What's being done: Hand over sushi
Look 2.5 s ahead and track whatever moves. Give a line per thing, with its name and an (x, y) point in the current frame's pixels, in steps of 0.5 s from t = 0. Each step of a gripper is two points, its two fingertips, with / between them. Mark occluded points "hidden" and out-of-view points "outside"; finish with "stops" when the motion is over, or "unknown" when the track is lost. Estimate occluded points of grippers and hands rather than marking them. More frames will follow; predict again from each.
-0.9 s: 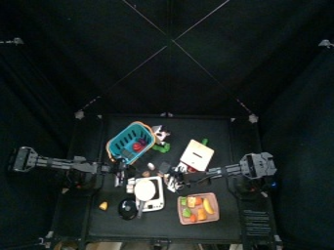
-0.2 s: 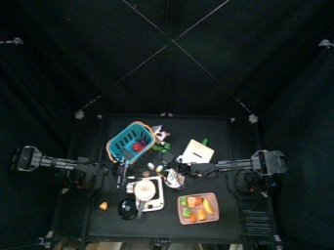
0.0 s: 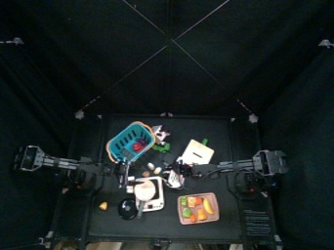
yellow and white toy sushi: (158, 170) (156, 171) (155, 174) (154, 177) stops
robot's left gripper: (144, 171)/(142, 184) (150, 169)/(149, 182) (154, 168)/(153, 181) (157, 170)/(155, 183) (157, 172)/(155, 184) (157, 173)/(155, 183)
robot's right gripper: (161, 176)/(164, 168) (160, 178)/(162, 170) (159, 182)/(161, 173) (159, 186)/(160, 176) stops

